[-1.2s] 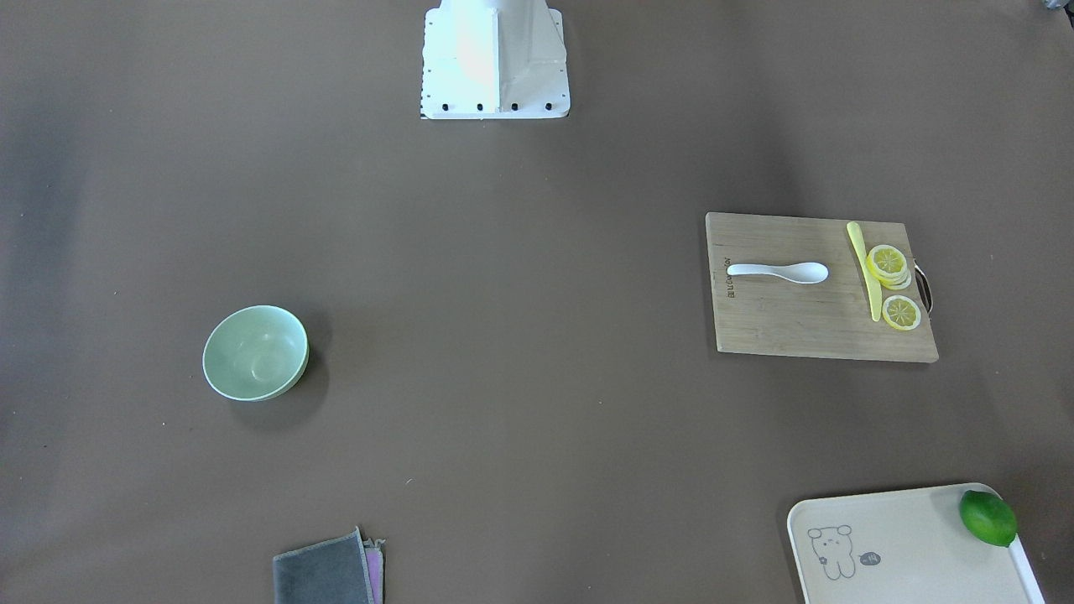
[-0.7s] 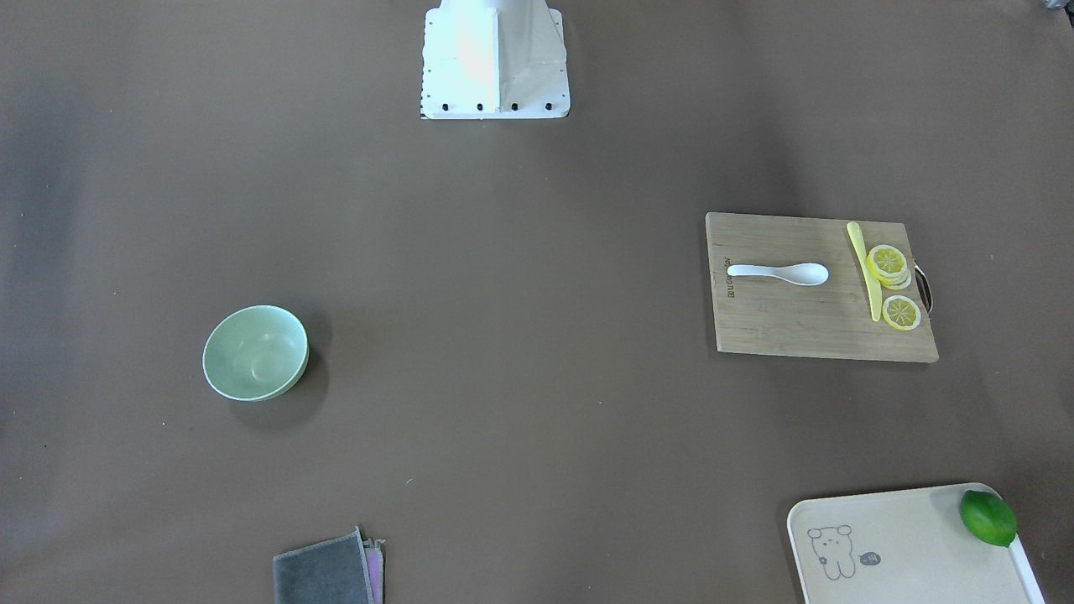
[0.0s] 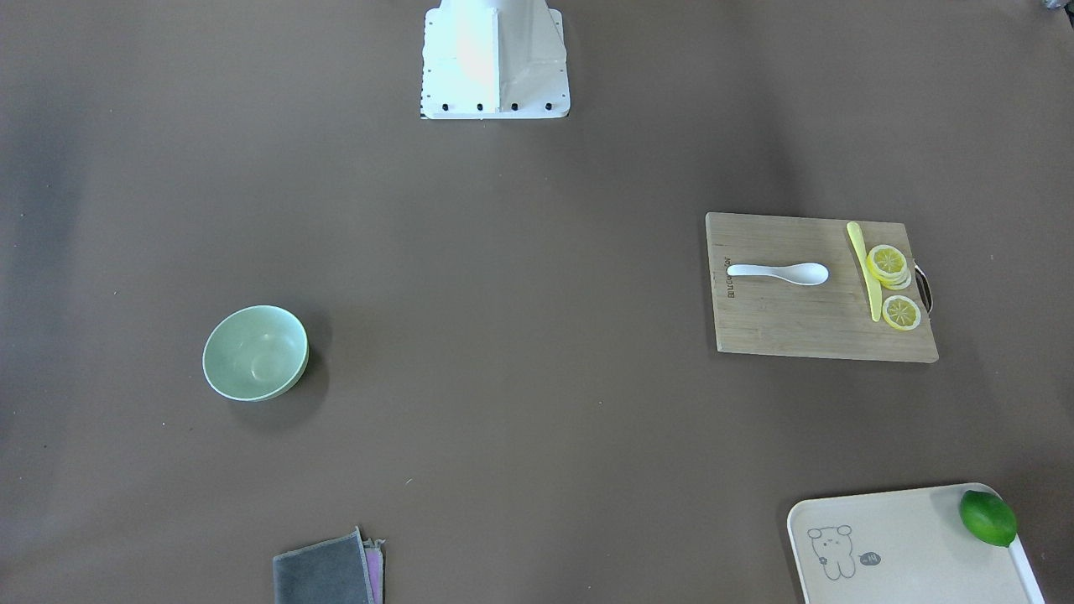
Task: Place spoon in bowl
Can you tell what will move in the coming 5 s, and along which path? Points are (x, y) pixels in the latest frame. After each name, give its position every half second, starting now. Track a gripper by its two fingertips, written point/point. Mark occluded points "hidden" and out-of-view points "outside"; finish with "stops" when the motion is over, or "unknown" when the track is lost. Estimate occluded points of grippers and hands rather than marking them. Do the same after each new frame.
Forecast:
pale green bowl: (255, 352) (255, 352) (255, 352) (255, 352) (255, 352) (261, 352) (313, 345) (384, 318) (469, 269) (513, 236) (537, 233)
robot's left gripper: outside outside outside outside/(1049, 217) outside/(1046, 217) outside/(1032, 220) (1013, 262)/(955, 230) (862, 273)/(821, 233) (801, 282)/(769, 246) (797, 286)/(771, 253) (786, 281)/(764, 251)
robot's right gripper: outside outside (14, 287)/outside (177, 319)/(115, 320) (221, 351)/(165, 351) (236, 357)/(190, 358) (250, 354)/(243, 354) (356, 324)/(354, 324) (432, 275)/(430, 275) (480, 245)/(478, 245) (502, 242)/(487, 243)

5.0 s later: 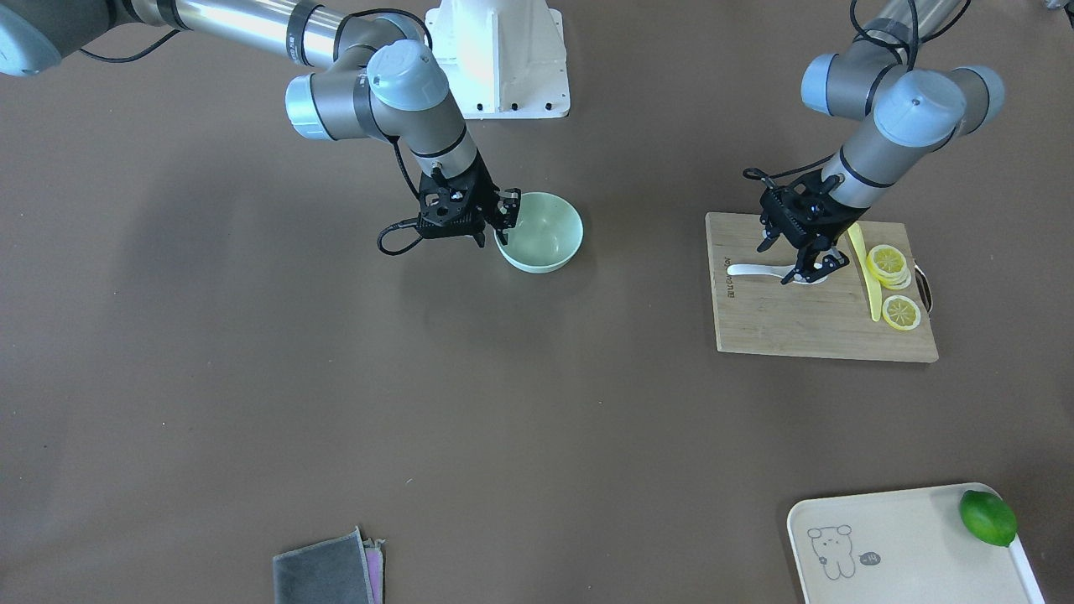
white spoon: (780, 272) (774, 267) (767, 262) (738, 256) (654, 247) (570, 239) (532, 240) (529, 249) stops
robot's left gripper: (786, 281)/(764, 251) (774, 278)/(755, 249) (761, 278)/(748, 259) (743, 268)/(737, 260) (648, 248)/(639, 243) (558, 230)/(549, 227) (535, 237)/(525, 234) (628, 280)/(580, 265) (886, 289)/(821, 270) outside/(1010, 217) outside/(1052, 205)
robot's right gripper: (504, 242)/(486, 244) (512, 239)/(459, 245) (499, 241)/(443, 246) (492, 241)/(436, 246) (389, 274)/(331, 274) (251, 300)/(189, 302) (188, 300)/(124, 301) (137, 289)/(71, 293) (21, 276)/outside outside outside

